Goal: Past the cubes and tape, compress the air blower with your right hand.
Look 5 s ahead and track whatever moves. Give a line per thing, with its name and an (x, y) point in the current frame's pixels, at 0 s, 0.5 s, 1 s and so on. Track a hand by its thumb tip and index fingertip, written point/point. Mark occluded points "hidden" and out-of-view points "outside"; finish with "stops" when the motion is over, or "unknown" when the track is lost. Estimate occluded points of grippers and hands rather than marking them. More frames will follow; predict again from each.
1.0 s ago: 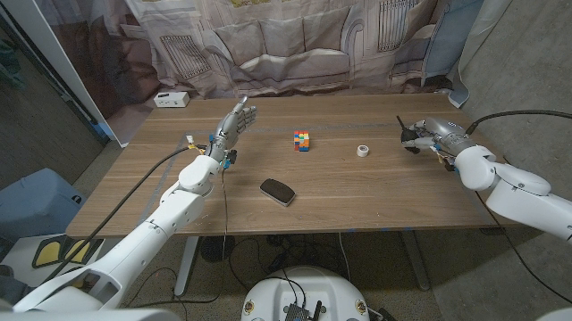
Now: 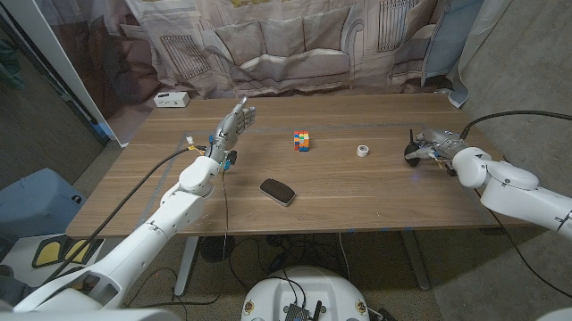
black rubber air blower: (412, 152) (411, 153) (409, 154) (404, 155) (399, 155) stops
right robot hand: (406, 157)/(416, 140) (405, 159)/(414, 142) (404, 159)/(414, 143) (403, 156)/(415, 141) (403, 153)/(416, 140) (404, 146)/(416, 134) (402, 135)/(415, 123) (400, 125)/(413, 116) (400, 117)/(409, 110) (400, 109)/(405, 104) (406, 102)/(401, 101)

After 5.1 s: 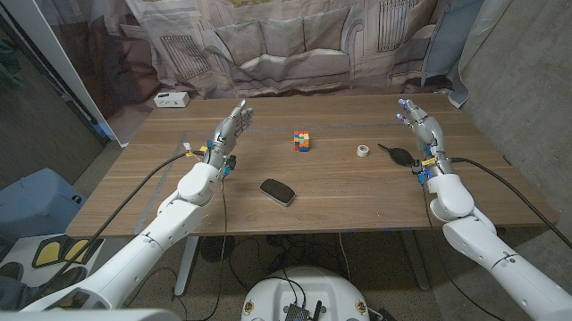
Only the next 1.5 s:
right robot hand: (408, 101)/(400, 102) (405, 101)/(396, 104) (398, 101)/(386, 107) (391, 103)/(377, 111)

